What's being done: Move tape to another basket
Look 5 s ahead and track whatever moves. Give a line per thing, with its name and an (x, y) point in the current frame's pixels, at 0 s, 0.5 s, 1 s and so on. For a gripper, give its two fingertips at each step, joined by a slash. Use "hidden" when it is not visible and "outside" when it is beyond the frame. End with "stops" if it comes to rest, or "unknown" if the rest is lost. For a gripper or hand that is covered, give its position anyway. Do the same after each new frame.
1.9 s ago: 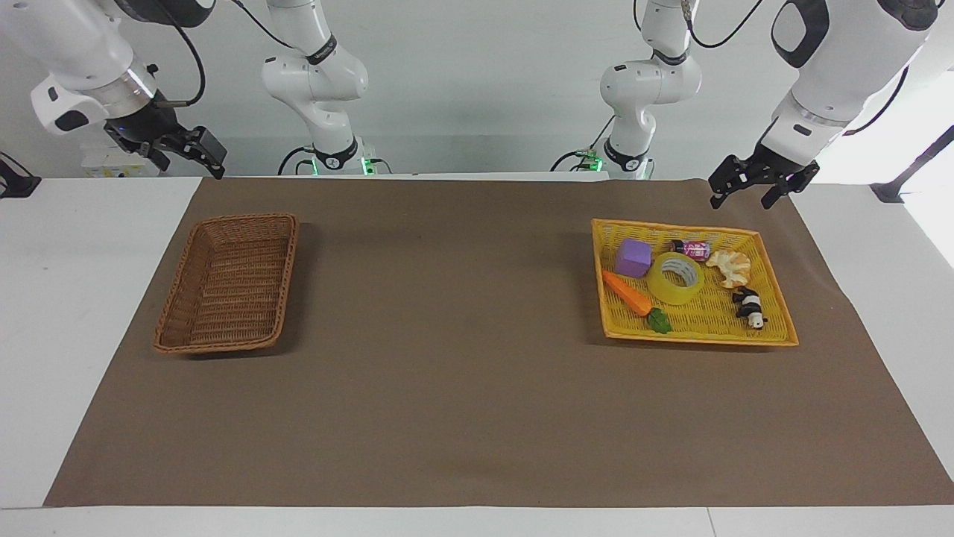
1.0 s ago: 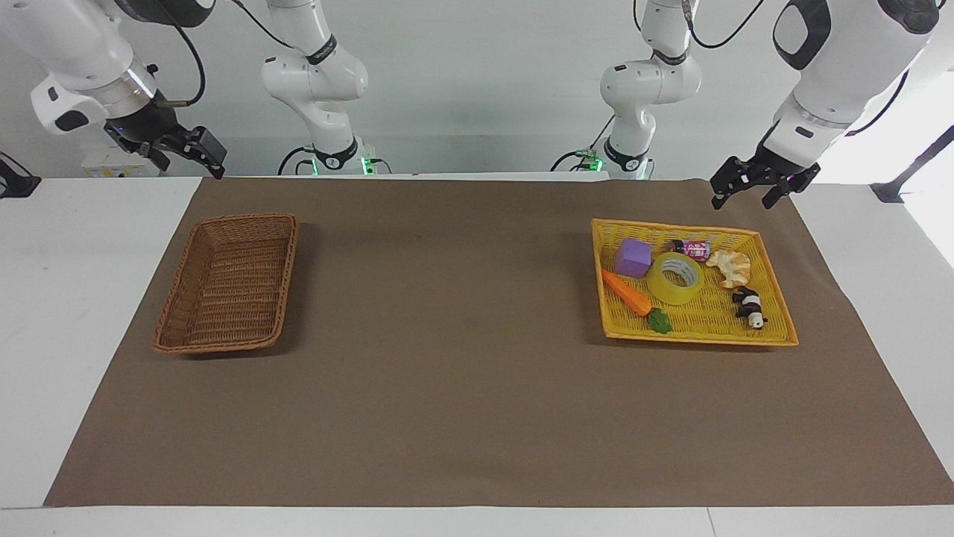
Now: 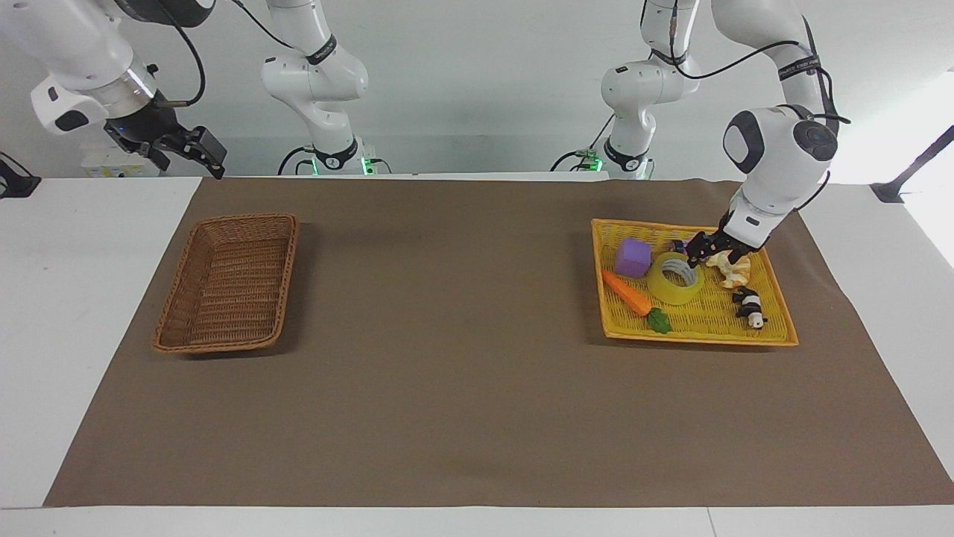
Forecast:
yellow tape roll: (675, 277) (675, 277) (675, 277) (679, 277) (673, 284) (543, 278) (522, 271) (514, 268) stops
robot's left gripper: (694, 268)/(732, 264) (688, 278)/(724, 274) (678, 279)/(708, 275) (694, 284)/(702, 283) (683, 291)/(691, 289) (550, 287)/(558, 287) (533, 283)/(542, 284) (524, 280)/(533, 281) stops
robot's right gripper: (167, 166)/(219, 174) (167, 166)/(219, 174) (167, 166)/(219, 174) (167, 166)/(219, 174) (167, 166)/(219, 174) (170, 167)/(221, 174) (224, 180)/(268, 171) (284, 205)/(312, 187) (361, 249)/(383, 228) (437, 263)/(466, 236) (463, 264)/(494, 233)

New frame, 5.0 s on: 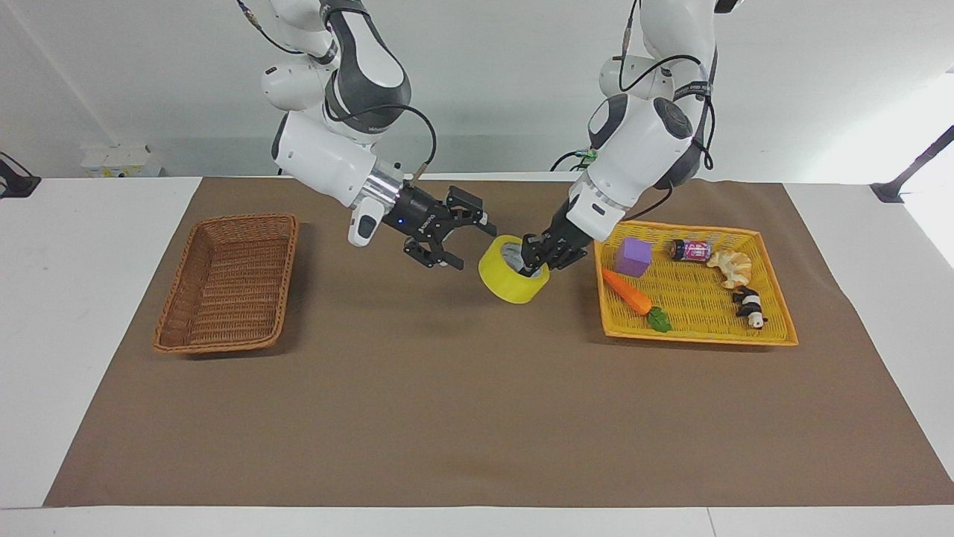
yellow tape roll: (514, 268) (513, 267) (514, 267) (515, 267) (516, 267) (515, 266) (428, 258) (315, 243) (252, 244) (245, 255) (243, 259)
robot's left gripper: (524, 280)/(532, 281) (523, 279)/(532, 279) (524, 277)/(532, 278) (524, 277)/(533, 278) (525, 277)/(534, 277) (521, 275)/(539, 276) (608, 259)/(643, 255) (748, 264)/(786, 257) (762, 263)/(800, 254) (761, 249)/(805, 245) (747, 244)/(795, 245)
robot's right gripper: (463, 265)/(494, 234) (470, 274)/(498, 247) (475, 276)/(502, 250) (484, 272)/(510, 247) (491, 271)/(507, 256) (491, 272)/(507, 257) (427, 268)/(439, 253) (264, 240)/(269, 226) (236, 253)/(240, 242) (226, 261)/(234, 250) (222, 266)/(230, 255)

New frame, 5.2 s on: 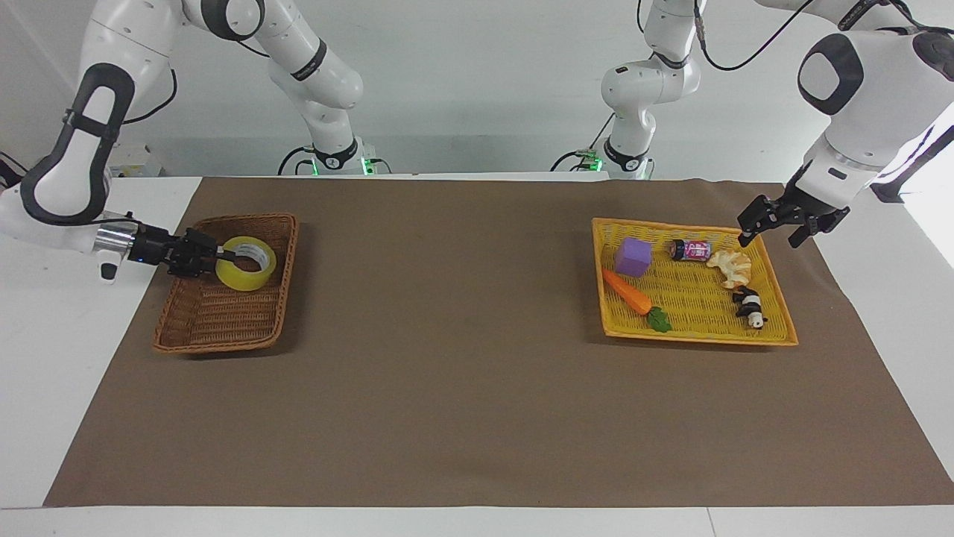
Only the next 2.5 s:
robot's right gripper: (227, 269)/(234, 258) (216, 275)/(230, 255) (182, 270)/(210, 246) (167, 229)/(212, 214) (171, 189)/(223, 188) (176, 183)/(230, 181)

